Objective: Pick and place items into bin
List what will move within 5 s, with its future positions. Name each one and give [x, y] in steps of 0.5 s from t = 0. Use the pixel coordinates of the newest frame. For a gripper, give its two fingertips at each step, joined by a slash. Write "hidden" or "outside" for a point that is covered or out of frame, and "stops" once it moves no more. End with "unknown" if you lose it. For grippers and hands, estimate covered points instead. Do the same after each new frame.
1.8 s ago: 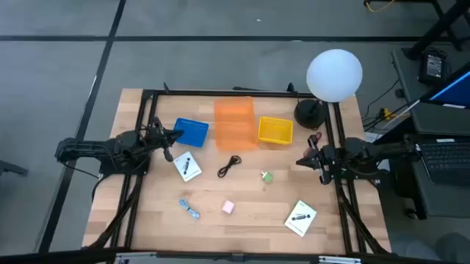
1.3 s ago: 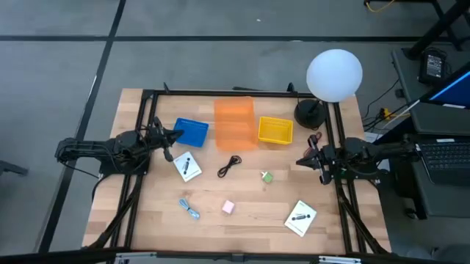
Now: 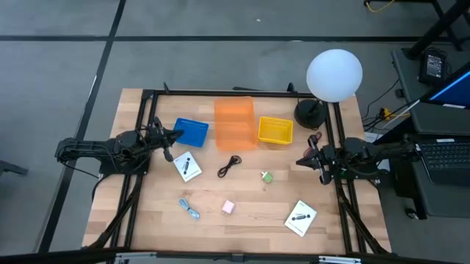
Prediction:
robot's left gripper: [184, 131]/[184, 131] [184, 131]/[184, 131] [184, 131]/[184, 131] [184, 131]/[184, 131] [184, 131]/[184, 131] [186, 137]/[186, 137] [186, 136]/[186, 136] [185, 136]/[185, 137] [191, 144]/[191, 144] [197, 142]/[197, 142] [198, 143]/[198, 143]
robot's right gripper: [297, 163]/[297, 163] [297, 163]/[297, 163] [297, 163]/[297, 163] [297, 163]/[297, 163] [297, 163]/[297, 163] [297, 163]/[297, 163] [299, 161]/[299, 161] [297, 152]/[297, 151] [298, 147]/[298, 147] [295, 147]/[295, 147] [289, 143]/[289, 143]

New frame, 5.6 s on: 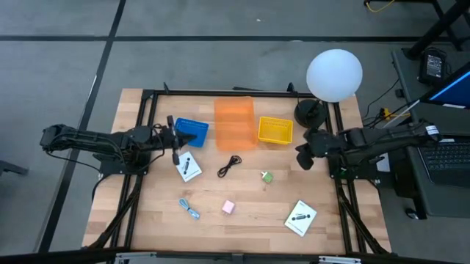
robot's right gripper: [297, 149]/[297, 149] [308, 144]/[308, 144] [310, 146]/[310, 146] [311, 147]/[311, 147] [312, 145]/[318, 143] [307, 149]/[314, 148] [308, 151]/[315, 151] [308, 152]/[314, 151] [311, 152]/[312, 152] [311, 152]/[311, 152] [310, 149]/[310, 149]

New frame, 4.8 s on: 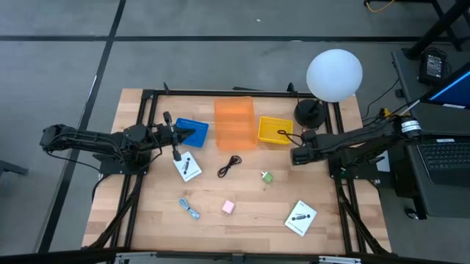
red coiled cable: hidden [297, 139] [280, 146] [267, 155] [260, 156] [259, 144] [254, 131] [244, 116] [237, 111] [236, 111] [235, 118]
robot's right gripper: [312, 150]/[312, 150] [303, 149]/[303, 149] [287, 152]/[287, 152] [269, 160]/[269, 160] [263, 159]/[263, 159] [262, 152]/[262, 152] [260, 137]/[260, 137] [250, 122]/[250, 122] [245, 119]/[245, 119] [246, 118]/[246, 118] [244, 125]/[244, 125]

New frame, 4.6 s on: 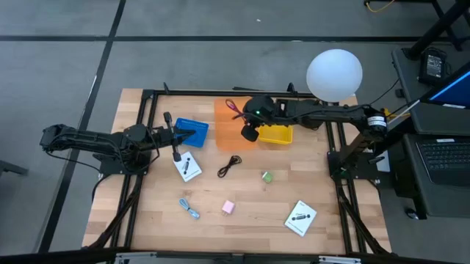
red coiled cable: [236, 111] [235, 120] [234, 123] [238, 131] stops
robot's left gripper: [196, 131]/[196, 131] [196, 131]/[196, 131] [196, 132]/[196, 132] [196, 132]/[196, 132] [196, 134]/[197, 134] [196, 140]/[196, 140] [197, 145]/[197, 145] [197, 144]/[197, 144] [197, 144]/[197, 145] [194, 153]/[194, 153] [180, 159]/[180, 159]
robot's right gripper: [246, 118]/[246, 118] [242, 127]/[242, 127] [241, 129]/[241, 129] [240, 130]/[241, 128] [238, 127]/[238, 125] [233, 135]/[233, 135] [240, 137]/[240, 137] [255, 140]/[255, 140] stops

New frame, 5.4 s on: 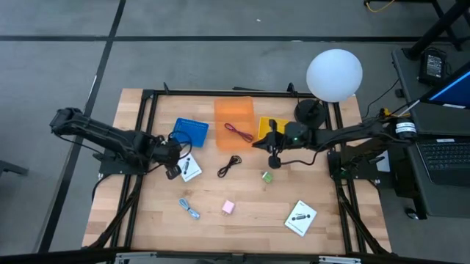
white booklet: [187, 166] [187, 166] [187, 166] [187, 166] [187, 166] [187, 166] [188, 167] [190, 167] [194, 169] [198, 170] [201, 170]
robot's left gripper: [177, 160]/[177, 160] [173, 161]/[173, 161] [178, 161]/[178, 161] [175, 160]/[175, 160] [175, 160]/[175, 160] [175, 161]/[175, 161] [175, 161]/[175, 161] [177, 162]/[177, 162] [181, 163]/[182, 163] [187, 163]/[187, 163] [191, 163]/[191, 163]
robot's right gripper: [253, 146]/[253, 145] [250, 146]/[250, 145] [250, 146]/[250, 145] [250, 146]/[250, 145] [250, 146]/[250, 145] [250, 146]/[250, 146] [250, 146]/[250, 146] [250, 147]/[250, 146] [232, 155]/[232, 154] [221, 165]/[220, 160] [220, 178]/[218, 173]

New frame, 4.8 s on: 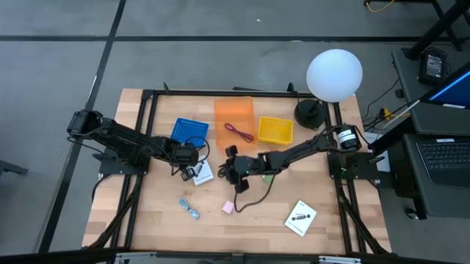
white booklet: [200, 170] [202, 171] [204, 171] [204, 171] [204, 171] [205, 172] [204, 171] [208, 169] [215, 166] [224, 164] [235, 165]
robot's left gripper: [189, 163]/[189, 163] [191, 163]/[191, 163] [191, 165]/[192, 165] [192, 166]/[192, 166] [192, 166]/[192, 166] [193, 167]/[193, 167] [193, 169]/[193, 169] [190, 165]/[190, 165] [194, 161]/[194, 161] [196, 167]/[196, 167] [201, 168]/[201, 168]
robot's right gripper: [221, 173]/[220, 167] [218, 184]/[216, 179] [216, 183]/[215, 178] [217, 185]/[216, 180] [218, 179]/[217, 174] [216, 178]/[215, 173] [216, 176]/[215, 175] [216, 172]/[216, 172] [224, 170]/[224, 170] [241, 170]/[241, 170] [256, 171]/[256, 170]

